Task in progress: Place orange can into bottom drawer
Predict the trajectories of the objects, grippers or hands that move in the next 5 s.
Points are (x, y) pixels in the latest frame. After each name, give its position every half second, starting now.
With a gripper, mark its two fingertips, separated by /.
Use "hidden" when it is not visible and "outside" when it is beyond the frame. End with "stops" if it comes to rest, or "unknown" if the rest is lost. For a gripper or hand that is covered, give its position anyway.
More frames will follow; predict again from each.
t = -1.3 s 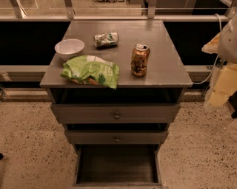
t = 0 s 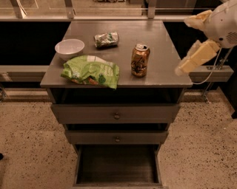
orange can: (140, 60) (140, 60) (140, 60) (140, 60) (139, 59) (143, 62) (155, 76) (160, 115) (161, 130) (156, 131) (147, 138)
robot gripper: (177, 72)/(185, 21) (158, 62)/(170, 21) (142, 60)/(156, 26) (132, 62)/(144, 37) (126, 58)/(135, 44) (133, 61)/(138, 47) (146, 78)/(147, 60) (150, 118)/(151, 102) (151, 133)/(152, 117) (147, 135)/(148, 118) (138, 143)/(140, 127)

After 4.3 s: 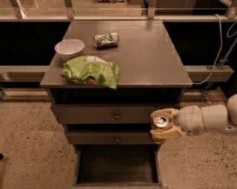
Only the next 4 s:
orange can: (160, 128) (150, 135) (142, 145) (138, 153) (137, 154) (139, 160) (139, 163) stops
robot gripper: (150, 132)/(151, 116) (141, 140)/(143, 124) (134, 150)/(136, 135) (130, 157)/(132, 144) (129, 158)/(132, 145) (132, 164)/(135, 152) (132, 168)/(135, 157) (131, 170)/(135, 158) (131, 172)/(136, 156)

